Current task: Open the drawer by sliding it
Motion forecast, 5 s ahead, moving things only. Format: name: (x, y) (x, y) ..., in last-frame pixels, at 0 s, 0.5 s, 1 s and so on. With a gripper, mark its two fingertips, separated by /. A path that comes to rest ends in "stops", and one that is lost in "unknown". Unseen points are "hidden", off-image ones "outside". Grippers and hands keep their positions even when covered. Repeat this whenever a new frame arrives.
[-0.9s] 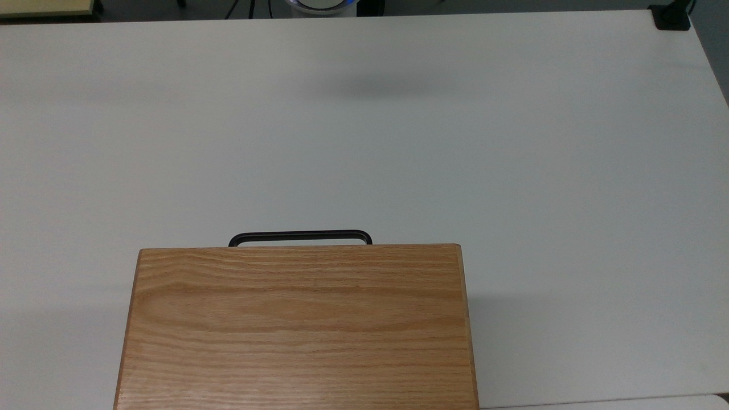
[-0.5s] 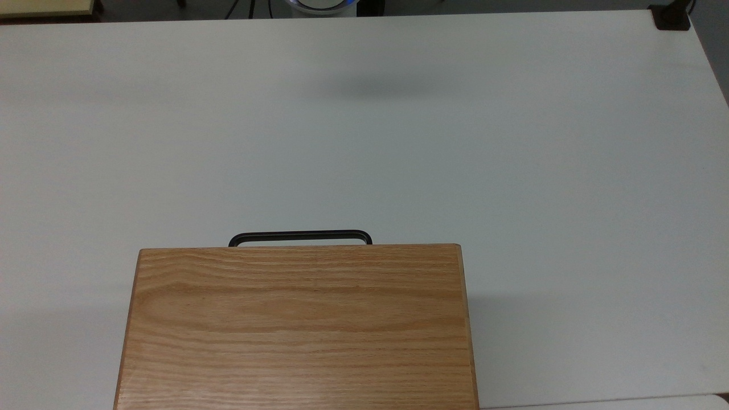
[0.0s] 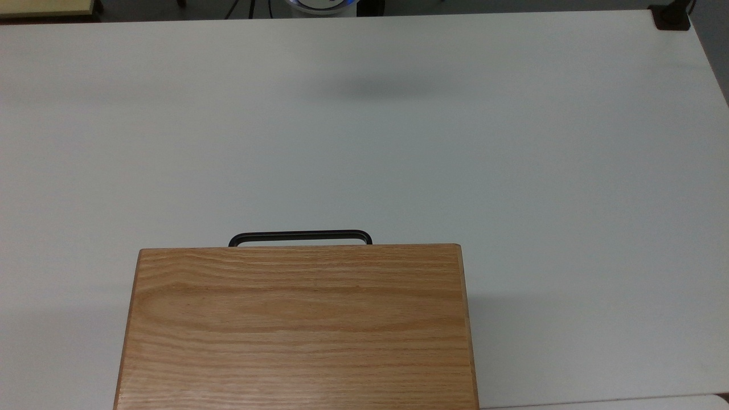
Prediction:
wooden drawer with black handle: (300, 345) (300, 345) (300, 345) (300, 345) (300, 345) (300, 345) (300, 347) (301, 322) (304, 240) (306, 201) (306, 180)
gripper: outside outside (282, 36)/(342, 54) (302, 120)/(326, 149) (305, 206)/(311, 222) (297, 234)/(302, 251) (299, 240)/(301, 247) (300, 219)/(302, 226) (303, 140)/(306, 147) (306, 87)/(311, 95) (317, 60)/(342, 82)

